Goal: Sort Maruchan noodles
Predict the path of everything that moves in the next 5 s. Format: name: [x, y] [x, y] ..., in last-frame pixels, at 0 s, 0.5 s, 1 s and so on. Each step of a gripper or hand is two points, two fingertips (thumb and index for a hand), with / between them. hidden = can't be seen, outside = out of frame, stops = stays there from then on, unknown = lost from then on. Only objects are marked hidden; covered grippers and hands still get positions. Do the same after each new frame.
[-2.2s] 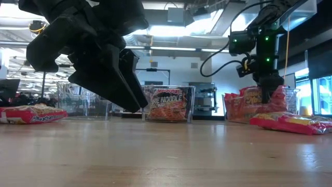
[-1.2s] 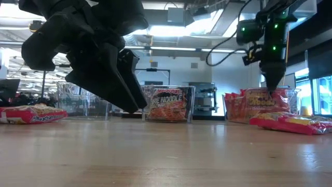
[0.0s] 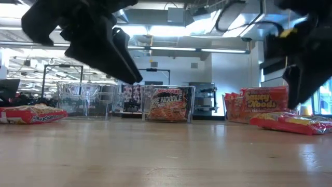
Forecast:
red Maruchan beef ramen packet: [295, 123] [295, 123] [272, 124] [238, 125] [228, 124] [214, 123] [211, 123] [211, 123] [212, 123] [210, 121] [205, 115]
robot's left gripper: [141, 80]/[134, 82] [141, 83]/[135, 86] [141, 83]/[135, 85] [148, 82]/[145, 84] [175, 122]/[179, 127] [174, 132]/[174, 136] [168, 96]/[170, 100] [172, 125]/[175, 132] [174, 127]/[176, 134] stops
robot's right gripper: [299, 103]/[292, 108] [283, 107]/[282, 108] [263, 115]/[257, 116] [236, 94]/[223, 100] [304, 132]/[291, 127] [236, 118]/[236, 113] [239, 93]/[242, 101] [235, 105]/[242, 121] [223, 110]/[232, 130] [201, 110]/[211, 129] [188, 91]/[196, 113]

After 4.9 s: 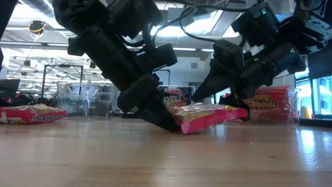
red Maruchan beef ramen packet: [208, 117] [194, 107] [194, 107] [189, 101] [184, 88] [176, 90] [172, 91] [175, 87] [179, 84] [154, 79] [121, 73]
robot's left gripper: [173, 128]/[176, 135] [177, 127]/[179, 134] [176, 125]/[178, 132] [145, 89]/[141, 95] [164, 49]/[165, 49] [178, 37]/[180, 31] [172, 75]/[170, 65] [172, 95]/[170, 91] [167, 95]/[166, 92] [148, 65]/[145, 60] [119, 66]/[116, 63]
robot's right gripper: [191, 97]/[200, 117] [182, 85]/[190, 107] [189, 98]/[193, 108] [188, 96]/[188, 101] [184, 84]/[183, 85] [174, 95]/[174, 94] [171, 96]/[170, 95] [171, 96]/[170, 95] [180, 92]/[176, 91] [196, 48]/[188, 56] [207, 53]/[200, 59]

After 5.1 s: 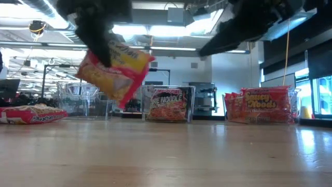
red Maruchan beef ramen packet: [115, 72] [108, 63] [107, 65] [105, 89] [105, 97] [103, 100] [102, 102] [102, 102] [102, 103] [102, 102] [104, 100]
passer-by's hand: outside outside outside outside outside outside outside outside [55, 84]/[51, 87] [41, 80]/[35, 83] [18, 71]/[12, 75]
robot's left gripper: [113, 69]/[109, 67] [114, 47]/[113, 44] [103, 64]/[104, 65] [108, 86]/[109, 86] [106, 100]/[108, 100] [99, 103]/[101, 104] [102, 102]/[104, 103] [106, 100]/[108, 102] [109, 94]/[111, 96] [104, 98]/[106, 100] [104, 102]/[104, 103]

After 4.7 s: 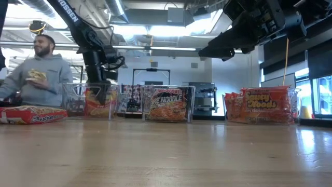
red Maruchan beef ramen packet: [29, 114] [29, 114] [29, 114] [29, 114] [29, 114] [29, 114] [29, 114] [29, 114] [29, 114] [66, 117] [97, 119]
passer-by's hand: [35, 78]/[28, 81] [7, 66]/[1, 71] outside outside outside outside outside outside outside outside outside
robot's left gripper: [101, 103]/[103, 105] [105, 98]/[105, 98] [107, 103]/[107, 103] [108, 101]/[108, 102] [108, 92]/[109, 93] [117, 72]/[118, 73] [76, 70]/[76, 67] [24, 94]/[26, 97] [26, 111]/[25, 114] [71, 109]/[64, 109] [127, 113]/[121, 113]
robot's right gripper: [208, 45]/[200, 53] [208, 44]/[200, 53] [208, 44]/[200, 53] [208, 44]/[200, 53] [207, 42]/[200, 51] [206, 43]/[199, 51] [207, 41]/[200, 52] [206, 41]/[200, 52] [207, 38]/[201, 51] [213, 33]/[205, 47] [199, 49]/[193, 61]

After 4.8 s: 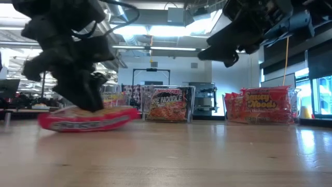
red Maruchan beef ramen packet: [88, 119] [109, 120] [131, 121] [152, 122] [150, 120] [148, 118] [150, 120] [147, 119] [145, 115] [142, 105] [139, 94]
robot's left gripper: [97, 120]/[90, 121] [155, 111]/[152, 113] [119, 106]/[114, 109] [122, 115]/[117, 118] [127, 111]/[123, 113] [129, 109]/[125, 111] [128, 110]/[124, 112] [127, 111]/[122, 113] [128, 111]/[124, 114] [115, 84]/[110, 83] [128, 63]/[125, 57]
robot's right gripper: [207, 42]/[200, 55] [190, 51]/[188, 68] [183, 81]/[193, 108] [170, 98]/[184, 125] [153, 100]/[168, 128] [148, 96]/[162, 122] [156, 107]/[171, 131] [145, 102]/[159, 131] [140, 95]/[147, 115] [143, 98]/[145, 106] [150, 80]/[152, 83]

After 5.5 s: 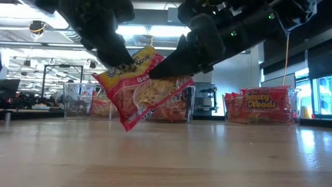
red Maruchan beef ramen packet: [142, 87] [137, 80] [133, 70] [129, 57] [126, 56] [118, 61] [106, 57] [104, 52] [103, 64] [102, 84] [102, 102]
robot's left gripper: [135, 74]/[131, 64] [135, 70]/[131, 59] [134, 66]/[128, 52] [136, 61]/[129, 43] [134, 58]/[131, 49] [123, 70]/[121, 66] [104, 58]/[103, 57] [109, 47]/[108, 48] [107, 61]/[106, 61] [102, 85]/[102, 86] [102, 104]/[102, 105]
robot's right gripper: [150, 73]/[152, 75] [147, 66]/[148, 68] [143, 55]/[145, 58] [140, 41]/[142, 44] [139, 37]/[141, 41] [159, 31]/[161, 40] [174, 70]/[172, 73] [169, 77]/[169, 79] [172, 84]/[170, 81] [167, 104]/[164, 103] [164, 109]/[160, 109]

